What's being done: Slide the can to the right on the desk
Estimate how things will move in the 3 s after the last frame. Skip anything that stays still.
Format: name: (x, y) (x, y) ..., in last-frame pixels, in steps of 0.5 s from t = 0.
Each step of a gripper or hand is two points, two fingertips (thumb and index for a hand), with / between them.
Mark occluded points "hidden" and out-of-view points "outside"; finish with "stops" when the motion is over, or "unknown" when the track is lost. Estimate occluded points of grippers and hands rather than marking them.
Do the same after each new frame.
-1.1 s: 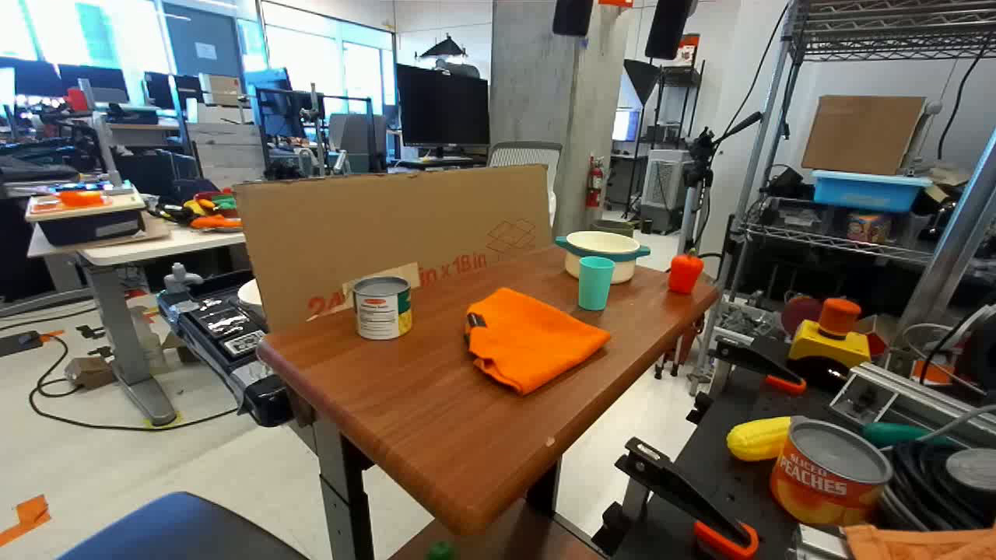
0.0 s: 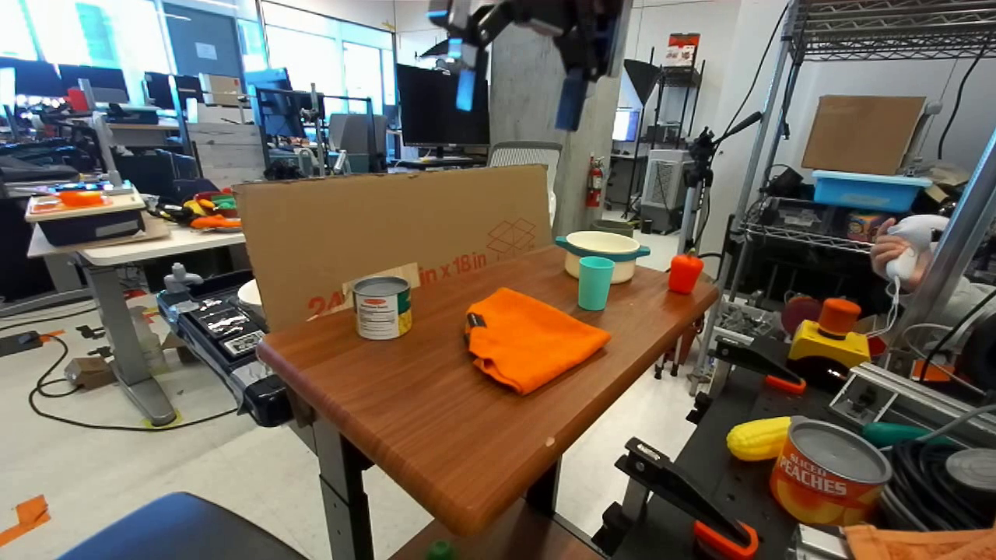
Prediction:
small tin can: (383, 308) (383, 308) (383, 308) (383, 308) (404, 296) (441, 274) (447, 269)
human hand: (890, 227)/(879, 246) (850, 260)/(837, 277) (836, 288)/(822, 302) (826, 297)/(814, 313) outside (878, 265)/(868, 281) (929, 207)/(918, 227)
gripper: (563, 127)/(475, 112) (448, 204)/(356, 193) (381, 273)/(282, 273) (342, 309)/(238, 315) (381, 297)/(299, 301) (466, 251)/(407, 252) (508, 209)/(453, 207)

